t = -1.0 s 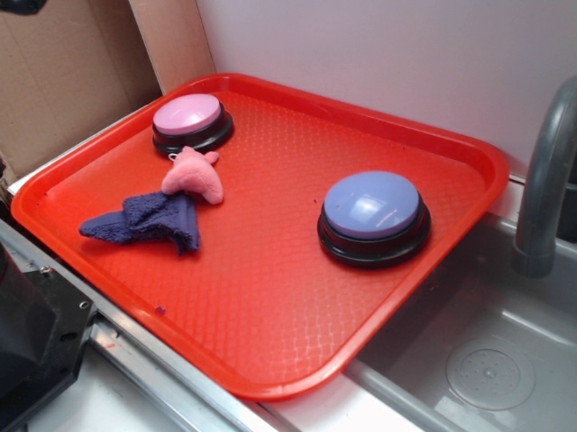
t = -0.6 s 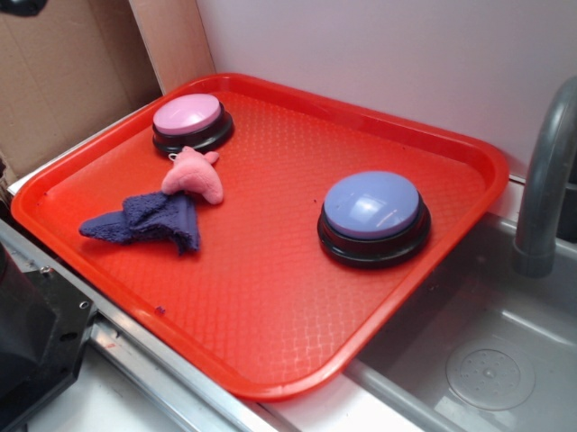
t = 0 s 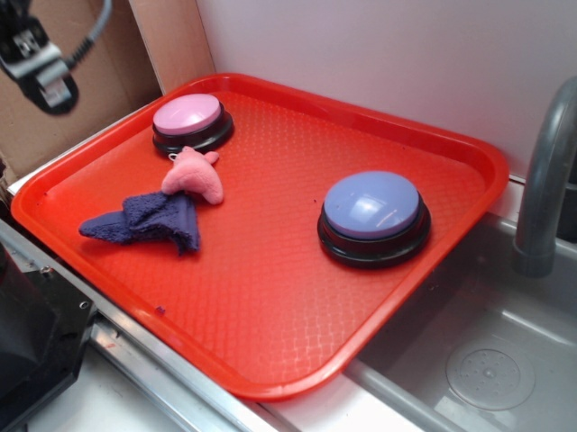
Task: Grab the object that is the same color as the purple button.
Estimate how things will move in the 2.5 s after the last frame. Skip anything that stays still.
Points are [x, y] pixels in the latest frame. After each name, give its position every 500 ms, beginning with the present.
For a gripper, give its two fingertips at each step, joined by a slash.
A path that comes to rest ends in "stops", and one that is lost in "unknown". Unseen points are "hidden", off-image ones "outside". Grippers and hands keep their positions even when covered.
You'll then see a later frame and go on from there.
purple cloth: [145, 222] [146, 222] [147, 222] [144, 220] [137, 217] [132, 214]
robot's right gripper: [39, 77]/[68, 98] [107, 151]/[124, 183] [140, 200]/[149, 236] [143, 214]/[151, 250] [136, 221]/[143, 244] [116, 206]/[125, 221]

